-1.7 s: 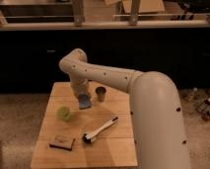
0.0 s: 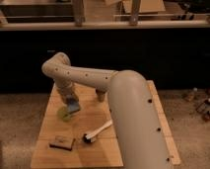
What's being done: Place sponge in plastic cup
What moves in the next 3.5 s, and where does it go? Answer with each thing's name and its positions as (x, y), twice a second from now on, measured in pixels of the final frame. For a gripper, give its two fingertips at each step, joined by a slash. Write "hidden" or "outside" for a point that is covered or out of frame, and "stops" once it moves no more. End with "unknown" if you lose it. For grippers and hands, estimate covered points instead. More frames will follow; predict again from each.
blue sponge: (73, 106) (72, 106) (71, 107) (68, 108) (65, 109) (62, 111) (62, 112) (62, 112)
robot's right gripper: (71, 102)/(69, 102) (70, 103)/(68, 103) (69, 103)/(67, 104) (66, 104)/(64, 105) (62, 106)/(60, 106) (60, 108)/(57, 108) (66, 108)/(50, 111) (70, 107)/(47, 112)

